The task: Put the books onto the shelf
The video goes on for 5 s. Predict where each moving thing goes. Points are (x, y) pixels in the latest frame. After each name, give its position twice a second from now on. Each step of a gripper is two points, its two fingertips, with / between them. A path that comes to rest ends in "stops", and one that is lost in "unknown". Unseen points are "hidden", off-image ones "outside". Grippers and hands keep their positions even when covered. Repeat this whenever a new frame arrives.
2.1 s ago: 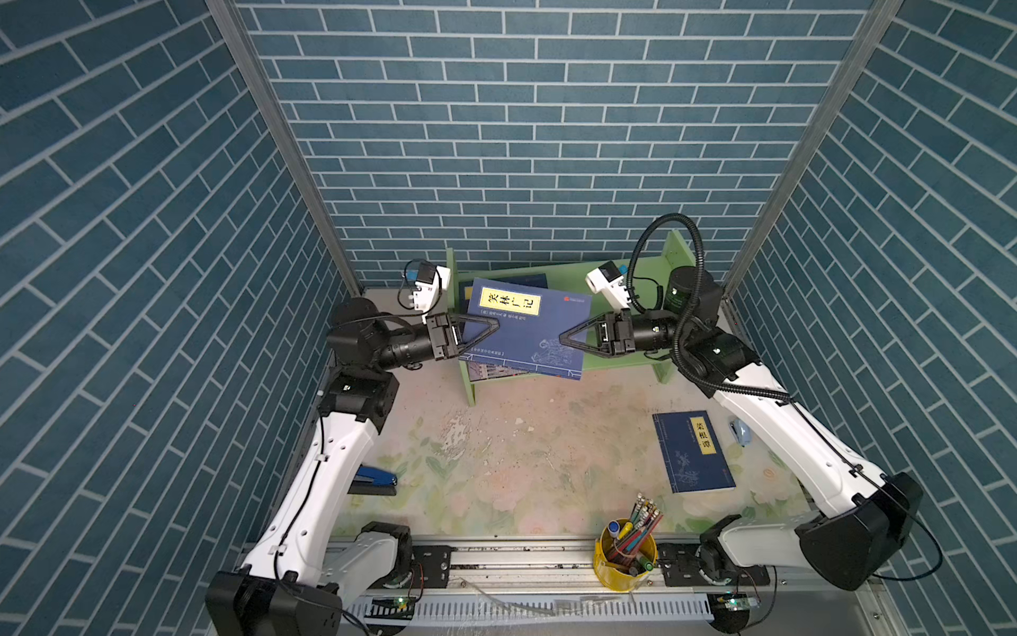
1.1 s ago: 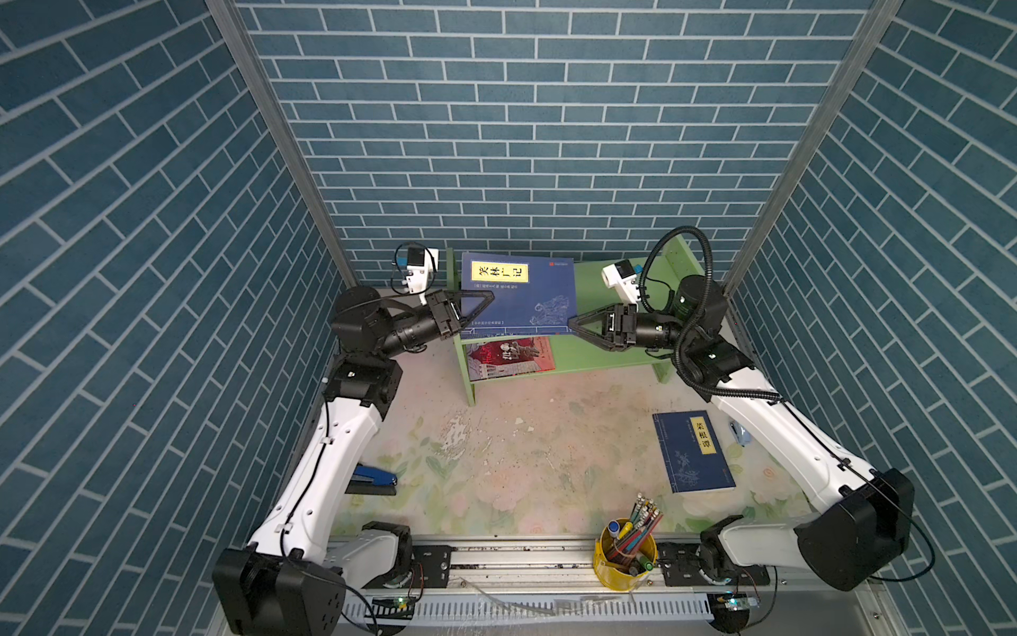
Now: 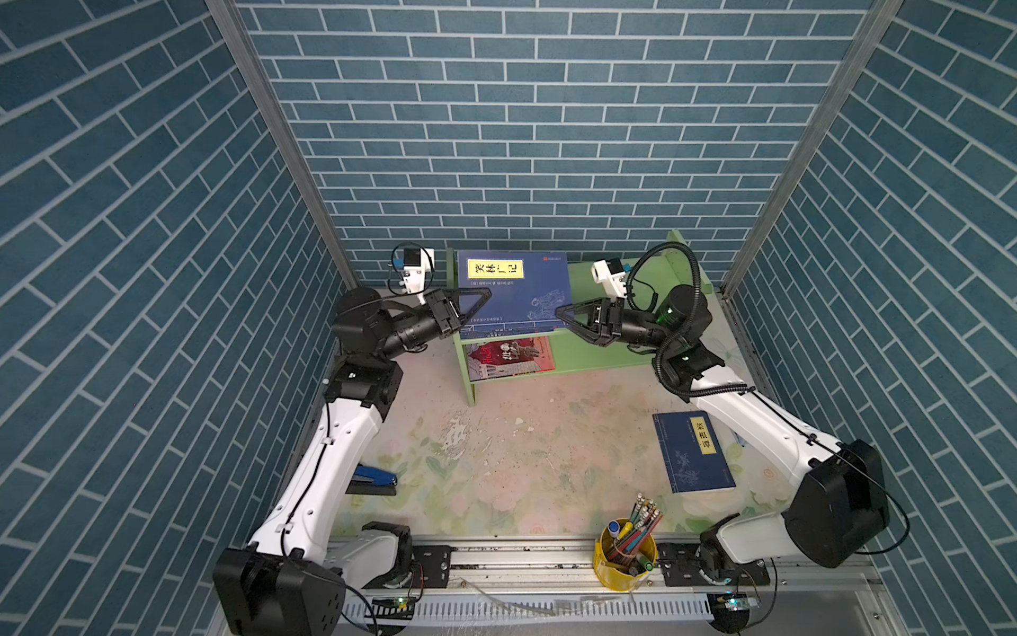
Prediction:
blue book with four-character yellow label: (515, 293) (513, 293) (518, 289) (537, 281) (528, 296) (518, 296) stops
robot's left gripper: (488, 292)/(489, 291) (487, 294)/(488, 292) (468, 307)/(481, 301) (445, 300)/(467, 301) (448, 297)/(469, 297) stops
robot's right gripper: (556, 312)/(554, 316) (554, 312)/(553, 313) (559, 305)/(558, 307) (574, 298)/(574, 300) (562, 308)/(563, 310) (550, 306)/(551, 308) (547, 308)/(548, 310) (543, 308)/(544, 309) (542, 305)/(543, 307) (542, 304)/(546, 311) (543, 307)/(550, 316)

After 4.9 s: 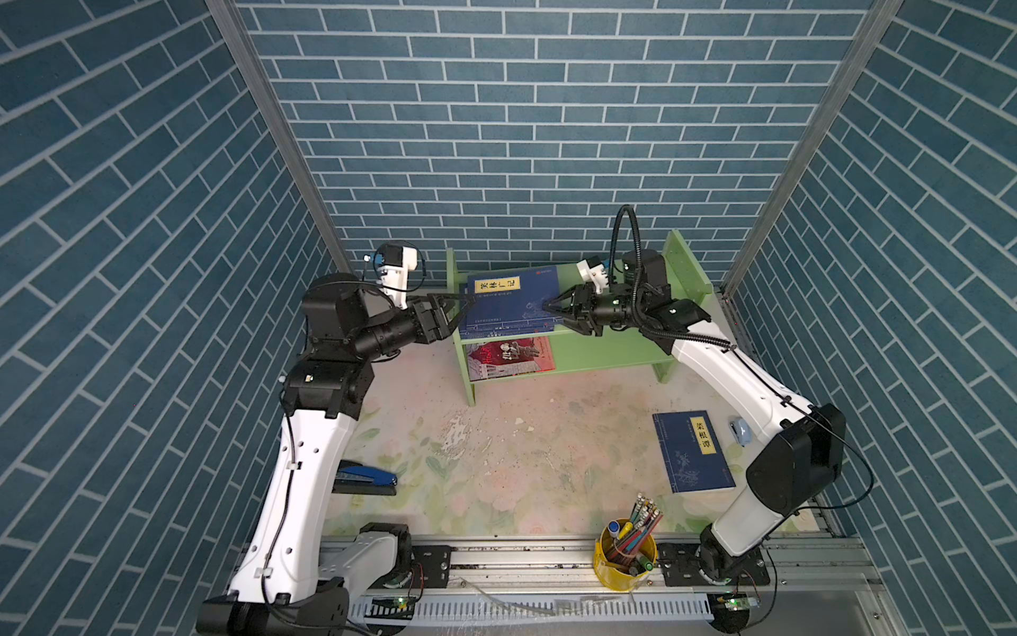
robot's left gripper: (454, 299)/(473, 298) (453, 301)/(473, 302) (444, 315)/(469, 326) (431, 331)/(460, 346) (432, 333)/(460, 348) (430, 337)/(458, 352) (430, 337)/(458, 351) (430, 335)/(459, 349) stops
robot's right gripper: (542, 307)/(549, 316) (543, 309)/(554, 318) (549, 305)/(563, 312) (552, 297)/(562, 302) (550, 300)/(560, 305) (548, 302)/(555, 306) (545, 299)/(552, 302) (544, 296)/(550, 300) (542, 294)/(549, 297) (547, 298)/(556, 301) (565, 321)/(574, 323)

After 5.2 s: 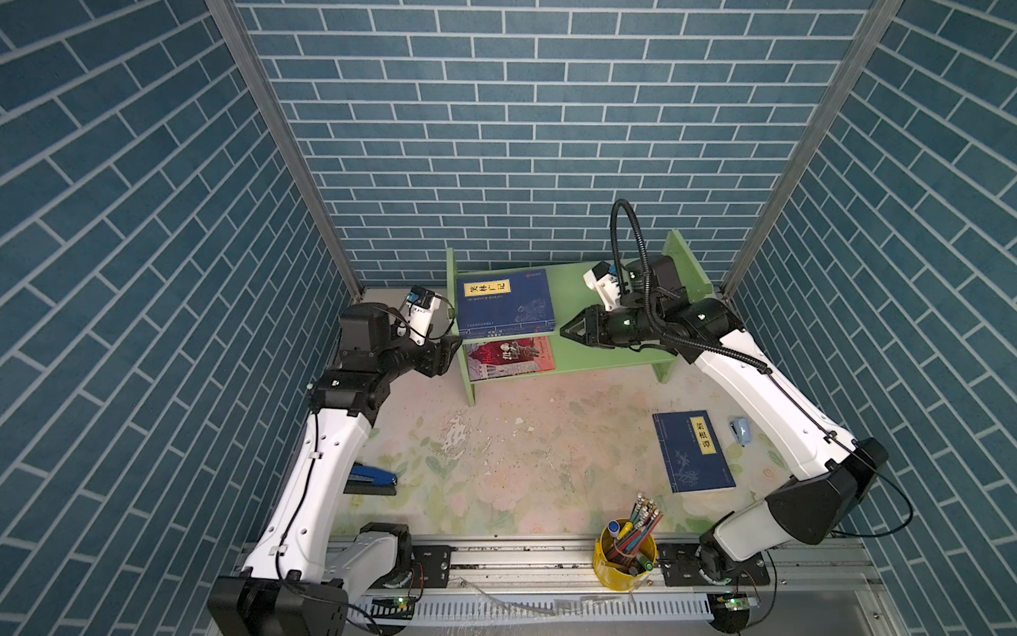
robot's left gripper: (433, 327)/(461, 340) (432, 325)/(460, 337) (432, 325)/(460, 337) (432, 325)/(460, 337) (432, 325)/(460, 336) (432, 325)/(460, 336) (429, 330)/(459, 343) (443, 357)/(469, 372) (459, 376)/(486, 394) (471, 387)/(493, 406) (472, 393)/(494, 411)
robot's right gripper: (561, 332)/(570, 333) (556, 336)/(564, 337) (546, 336)/(554, 337) (543, 333)/(549, 334) (542, 332)/(547, 333) (541, 331)/(546, 331) (547, 329)/(558, 330) (633, 362)/(653, 366) (680, 413)/(705, 431) (695, 406)/(716, 428) (702, 413)/(723, 436)

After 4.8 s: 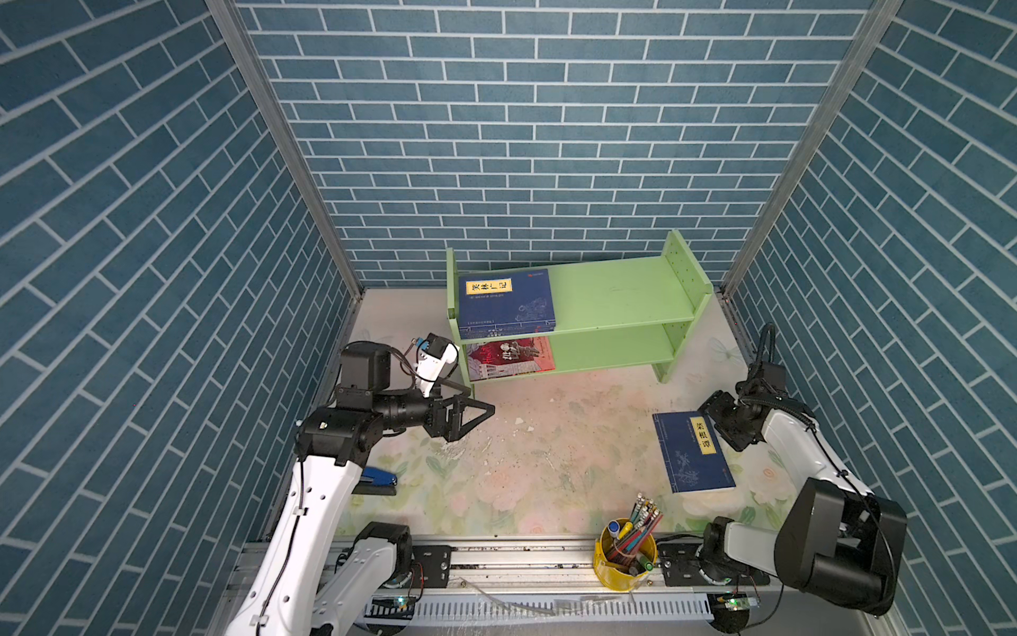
blue book with three-character yellow label: (693, 450) (693, 450) (693, 450) (682, 450) (642, 450) (636, 450) (626, 448) (616, 446) (612, 445) (602, 447) (577, 453)
robot's left gripper: (471, 392)/(494, 410) (471, 393)/(493, 412) (472, 395)/(494, 415) (471, 395)/(494, 415) (479, 398)/(501, 417) (503, 409)/(523, 429) (511, 429)/(534, 443) (506, 442)/(530, 454) (506, 439)/(530, 452) (496, 452)/(524, 458) (492, 457)/(520, 460)
robot's right gripper: (700, 411)/(722, 433) (701, 417)/(723, 440) (699, 424)/(722, 446) (690, 426)/(710, 447) (650, 433)/(669, 452) (648, 433)/(667, 451) (632, 444)/(652, 459) (627, 448)/(649, 460) (626, 434)/(647, 445) (612, 430)/(632, 439) (583, 439)/(601, 444)

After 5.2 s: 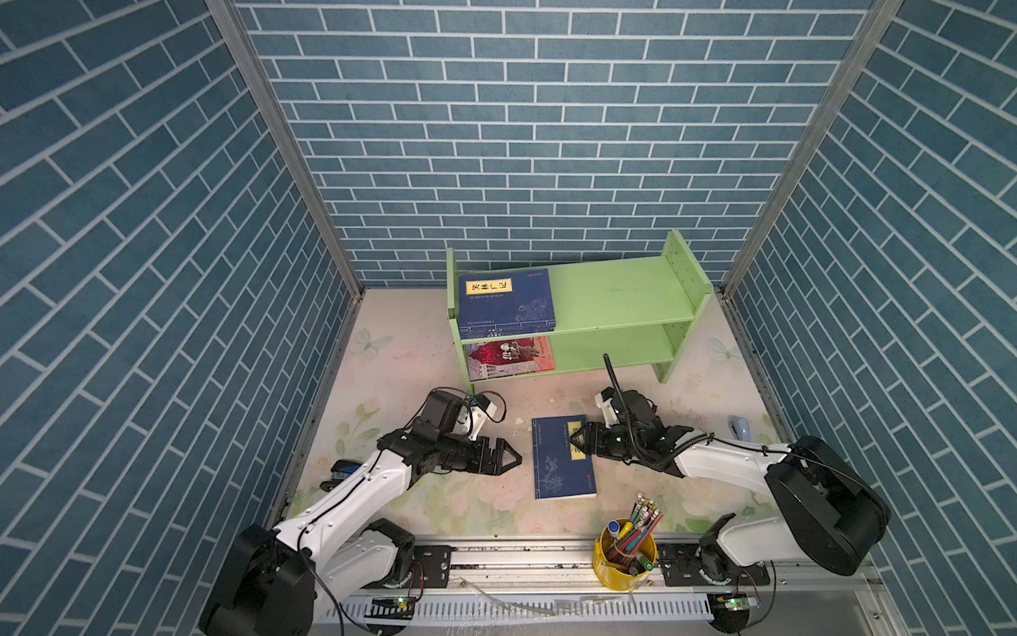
blue book with three-character yellow label: (564, 456) (564, 456) (555, 457) (540, 459) (535, 460) (534, 460) (534, 460) (534, 458) (538, 452) (536, 447) (529, 442)
robot's left gripper: (491, 459)/(520, 460) (493, 464)/(521, 463) (493, 465)/(521, 464) (494, 469)/(520, 467) (504, 470)/(525, 467) (505, 471)/(527, 469) (505, 471)/(527, 469) (502, 467)/(524, 466) (499, 458)/(519, 455) (505, 456)/(525, 450) (520, 443)/(527, 439)
robot's right gripper: (572, 439)/(589, 444) (579, 449)/(596, 453) (571, 453)/(585, 456) (554, 460)/(566, 463) (550, 457)/(561, 460) (551, 457)/(559, 460) (554, 458)/(556, 459) (553, 453)/(554, 454) (557, 446)/(559, 447) (556, 440)/(558, 441) (551, 436)/(552, 437)

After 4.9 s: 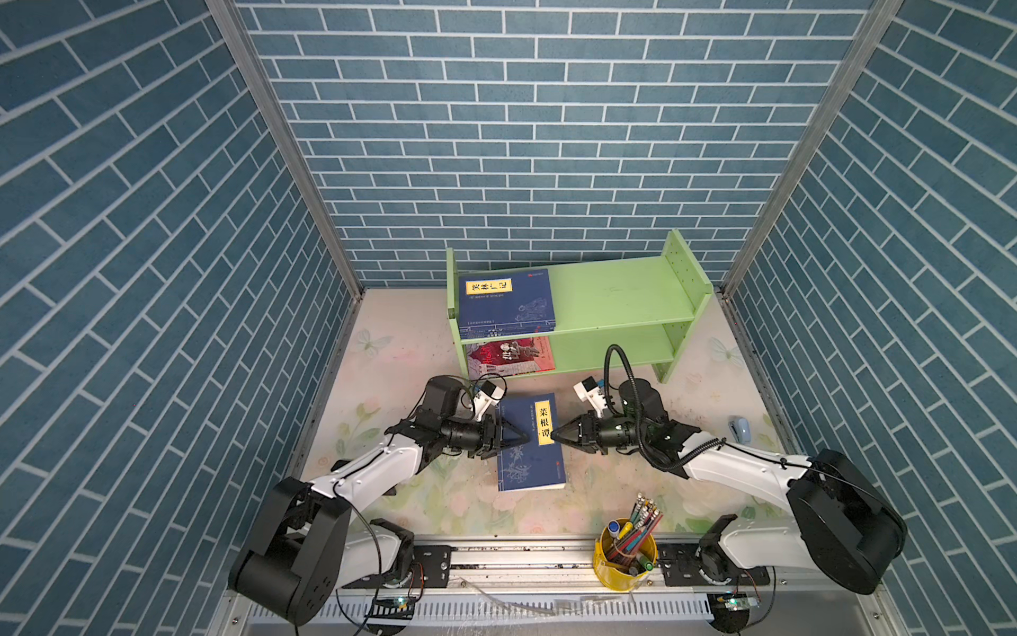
blue book with three-character yellow label: (529, 442) (526, 442) (537, 450) (540, 360) (541, 276) (529, 265) (528, 263) (538, 278) (553, 298) (559, 339) (558, 355)
robot's left gripper: (518, 446)/(529, 439) (521, 441)/(523, 440) (532, 446)/(533, 447) (545, 375)/(547, 376) (533, 274)/(534, 274) (522, 265)/(523, 264) (521, 262)/(522, 260) (520, 275)/(521, 272) (488, 295)/(494, 282) (502, 321)/(504, 315) (526, 338)/(525, 337)
robot's right gripper: (551, 437)/(552, 438) (559, 435)/(564, 438) (595, 404)/(603, 407) (621, 366)/(628, 367) (593, 332)/(600, 333) (567, 315)/(570, 317) (552, 298)/(553, 301) (544, 285)/(543, 286) (568, 300)/(567, 301) (588, 343)/(588, 344) (585, 353)/(585, 353)

